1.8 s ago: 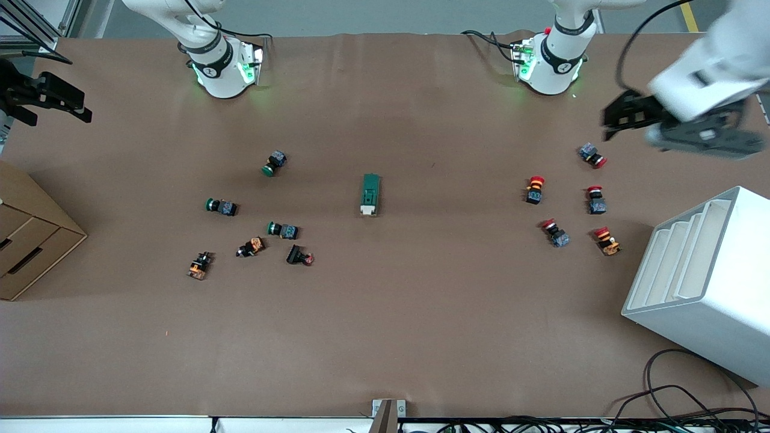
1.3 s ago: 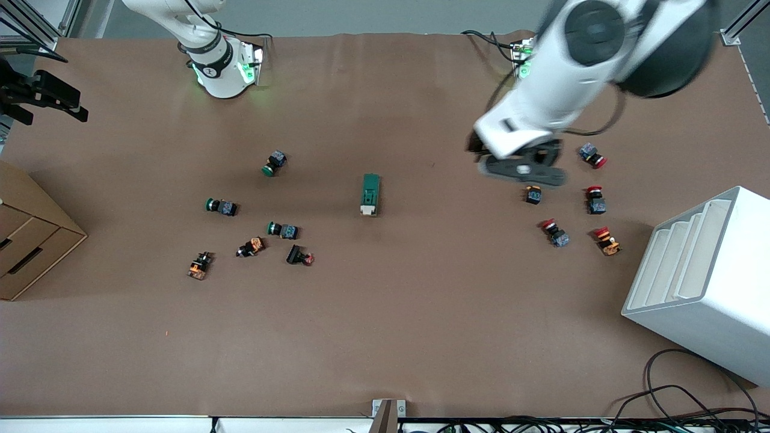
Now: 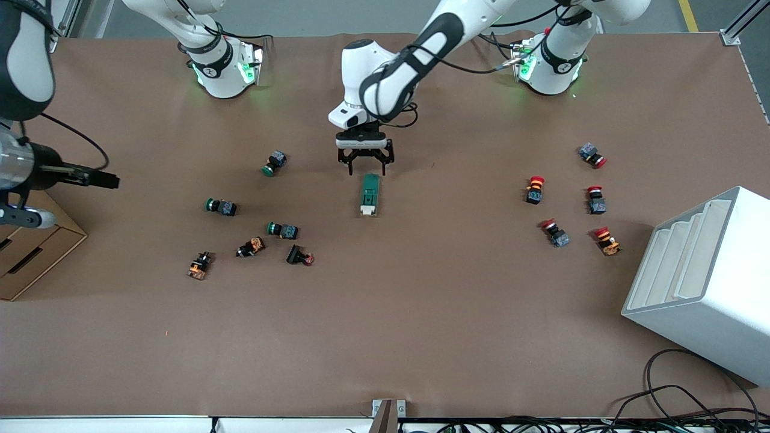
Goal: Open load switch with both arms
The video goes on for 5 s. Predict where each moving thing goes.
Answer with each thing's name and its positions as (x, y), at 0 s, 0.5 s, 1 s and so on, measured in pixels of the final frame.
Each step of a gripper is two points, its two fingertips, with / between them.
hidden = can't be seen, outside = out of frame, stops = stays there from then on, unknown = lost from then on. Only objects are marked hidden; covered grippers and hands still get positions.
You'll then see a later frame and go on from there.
robot's right gripper: (74, 175)/(118, 183) (199, 175)/(228, 203) (306, 184)/(315, 218) (352, 194)/(354, 226) (363, 186)/(365, 217) (365, 183)/(368, 213) (366, 176)/(370, 207) (366, 169)/(371, 200) (366, 159)/(372, 190) (366, 157)/(372, 187) (366, 154)/(373, 184)

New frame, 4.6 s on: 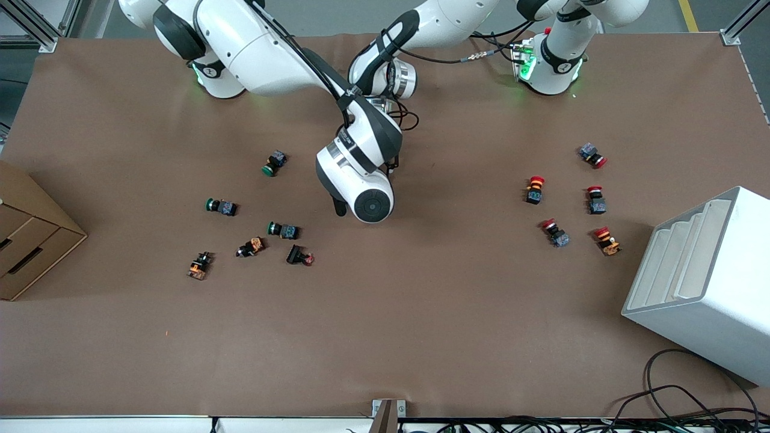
robot's left gripper: (357, 179)/(386, 182) (355, 182)/(384, 185) (353, 183)/(383, 186) (351, 184)/(381, 186) (349, 183)/(379, 184) (345, 180)/(375, 179) (343, 176)/(374, 171) (350, 171)/(385, 165) (407, 172)/(449, 166) (521, 179)/(574, 179) (590, 176)/(647, 178)
robot's right gripper: (366, 155)/(372, 186) (366, 153)/(372, 183) (366, 154)/(373, 183) (351, 163)/(362, 193) (284, 202)/(309, 228) (176, 237)/(213, 252) (61, 229)/(107, 231) (53, 222)/(100, 223) (44, 193)/(92, 194) (56, 179)/(106, 178) (48, 140)/(98, 141)

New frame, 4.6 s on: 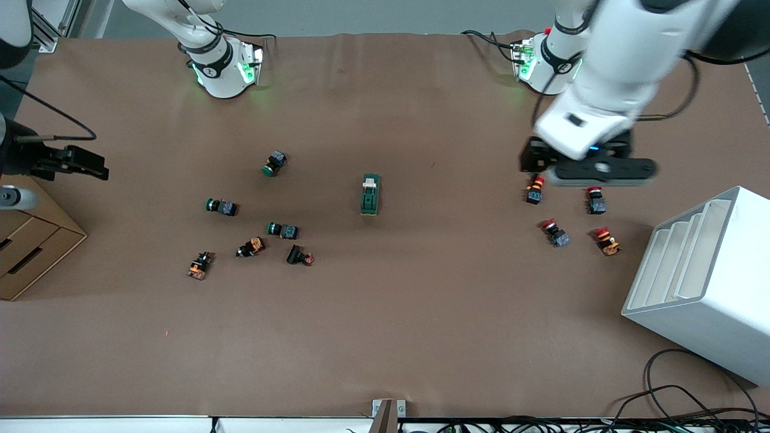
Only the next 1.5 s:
robot's left gripper: (536, 180)/(590, 180) (607, 170)/(666, 174) (650, 129)/(706, 133) (654, 113)/(709, 114)
robot's right gripper: (56, 175)/(106, 174) (46, 135)/(96, 135) (35, 122)/(88, 122) (39, 123)/(91, 123)

